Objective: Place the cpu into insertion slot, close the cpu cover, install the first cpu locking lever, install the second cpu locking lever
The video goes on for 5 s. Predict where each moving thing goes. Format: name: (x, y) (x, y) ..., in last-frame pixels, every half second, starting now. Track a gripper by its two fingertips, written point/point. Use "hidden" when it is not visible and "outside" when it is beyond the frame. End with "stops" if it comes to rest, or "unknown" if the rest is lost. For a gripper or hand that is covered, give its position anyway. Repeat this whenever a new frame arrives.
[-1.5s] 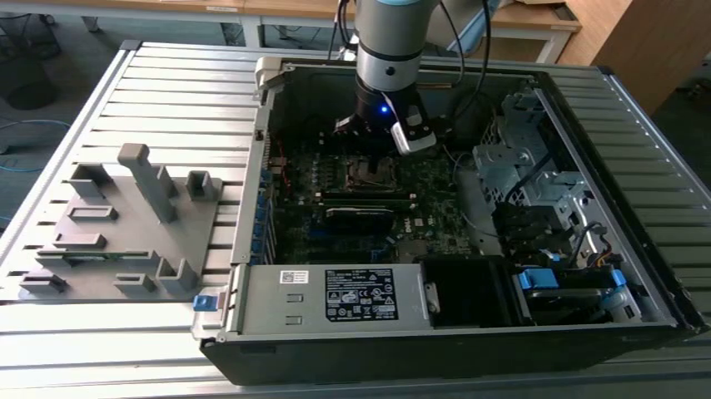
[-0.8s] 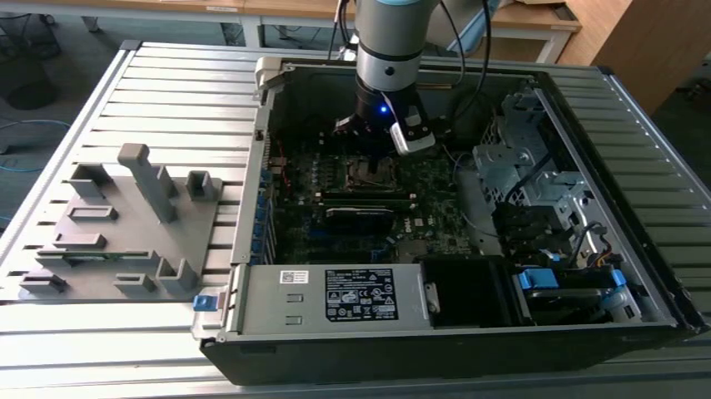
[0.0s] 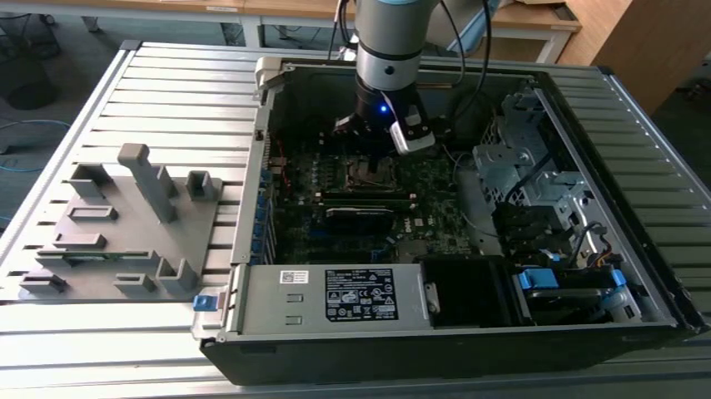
gripper: (374, 170)/(374, 170) (374, 170)/(373, 170) (374, 170)/(373, 170) (374, 169)/(373, 169) (374, 169)/(374, 169) (374, 169)/(373, 169) (374, 169)/(373, 169) (371, 169)/(371, 169) (367, 170)/(366, 170) (363, 170)/(363, 170) (360, 171)/(359, 171)

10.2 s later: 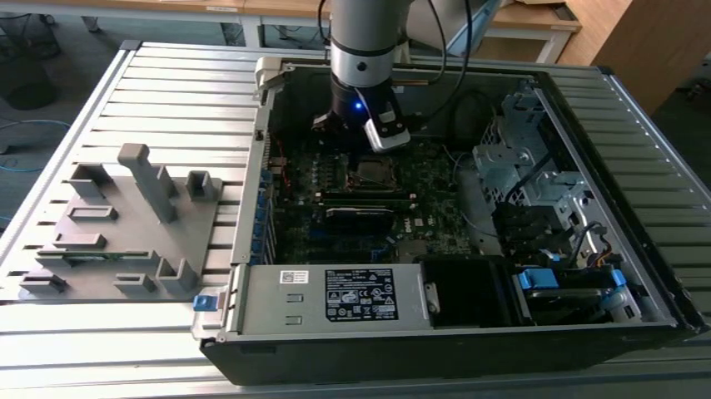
gripper: (356, 168)/(356, 168) (360, 168)/(360, 168) (365, 168)/(365, 168) (371, 168)/(371, 168) stops

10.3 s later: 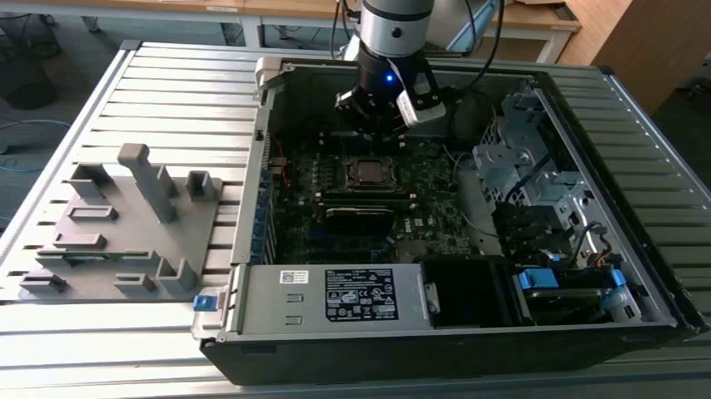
gripper: (377, 151)/(377, 151) (378, 149)/(377, 149) (378, 147)/(378, 147) (378, 146)/(378, 146) (378, 146)/(378, 146) (373, 146)/(373, 146) (365, 146)/(365, 146) (359, 146)/(359, 146) (353, 146)/(353, 146) stops

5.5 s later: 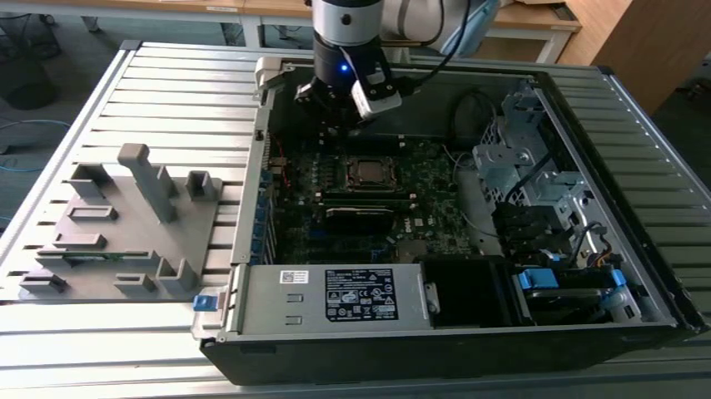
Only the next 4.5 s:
gripper: (346, 146)/(345, 146) (340, 147)/(339, 147) (335, 145)/(335, 145) (333, 140)/(333, 140) (333, 136)/(333, 136) stops

